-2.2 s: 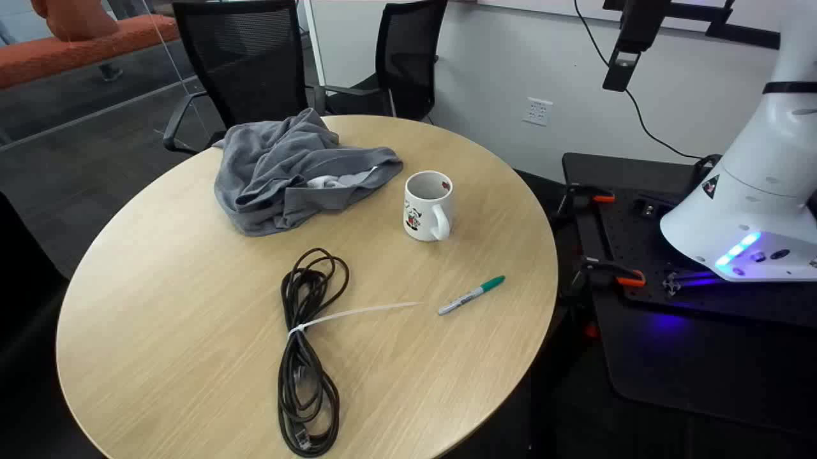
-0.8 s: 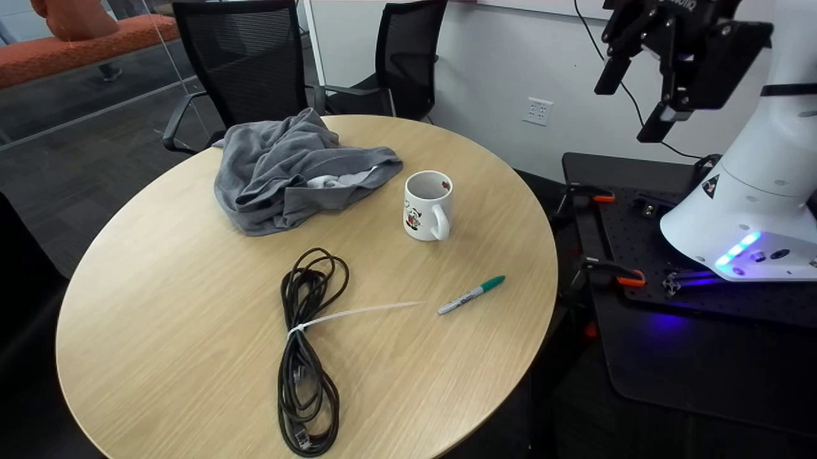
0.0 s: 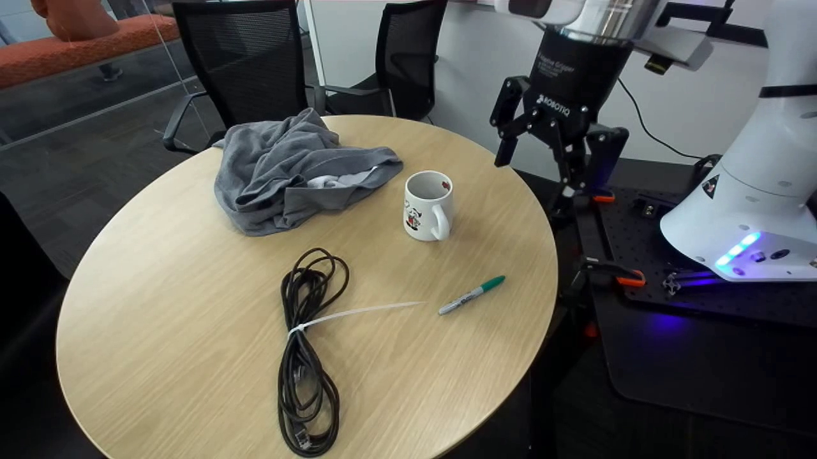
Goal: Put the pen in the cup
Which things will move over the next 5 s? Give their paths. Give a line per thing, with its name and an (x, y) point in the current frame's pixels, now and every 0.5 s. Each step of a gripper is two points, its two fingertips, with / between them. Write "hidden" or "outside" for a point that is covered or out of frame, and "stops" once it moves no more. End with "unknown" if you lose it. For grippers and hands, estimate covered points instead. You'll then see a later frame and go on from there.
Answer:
grey marker pen with green cap: (471, 296) (471, 296) (471, 296) (471, 296) (471, 296) (471, 296) (471, 296) (472, 297) (476, 301) (468, 293) (450, 254)
gripper: (501, 165)/(551, 204) (499, 209)/(544, 243) (497, 214)/(542, 248) (487, 229)/(532, 263) (470, 247)/(514, 281) (464, 260)/(505, 293) (456, 270)/(494, 302) (456, 285)/(487, 311) (466, 300)/(474, 307) (461, 295)/(466, 299) (439, 258)/(444, 264)

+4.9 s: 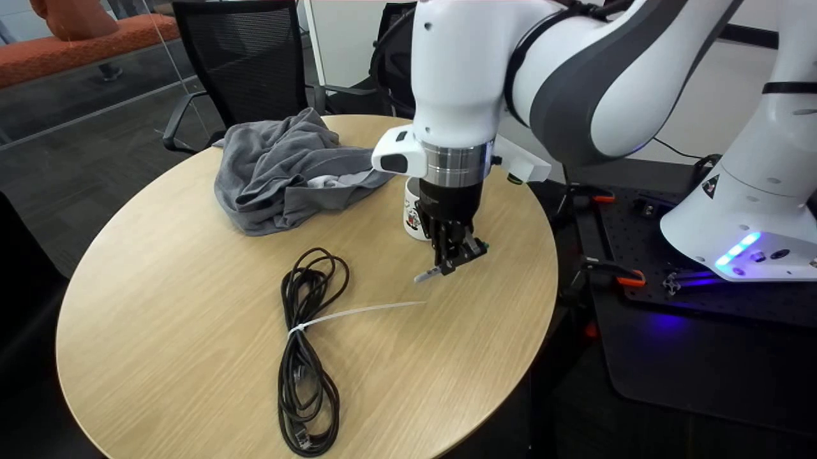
grey marker pen with green cap: (449, 264) (457, 190) (464, 116) (470, 60) (472, 45) (471, 39) (464, 20) (460, 10) (456, 16) (456, 27) (462, 43)
gripper: (441, 265)/(446, 270) (428, 206)/(431, 212) (437, 125)/(439, 130) (459, 48)/(460, 50) (460, 45)/(461, 48) (458, 39)/(460, 41) (454, 15)/(458, 15) (448, 11)/(455, 10) (444, 10)/(451, 9) (452, 11)/(462, 10) (473, 9)/(484, 7)

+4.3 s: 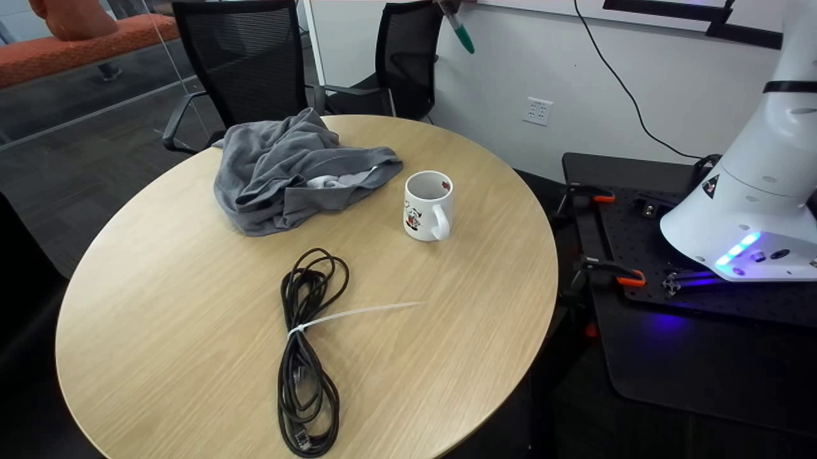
grey marker pen with green cap: (453, 20) (459, 35) (465, 51) (464, 75) (454, 95) (443, 110) (436, 120) (435, 129) (431, 145) (425, 194) (425, 201)
gripper: (439, 11)/(447, 10) (474, 9)/(485, 7) (470, 22)/(481, 21) (456, 79)/(466, 80) (451, 93)/(460, 96) (438, 112)/(447, 114) (431, 117)/(439, 120) (431, 128)/(437, 130) (428, 144)/(434, 146) (422, 151)/(435, 155) (414, 146)/(450, 157)

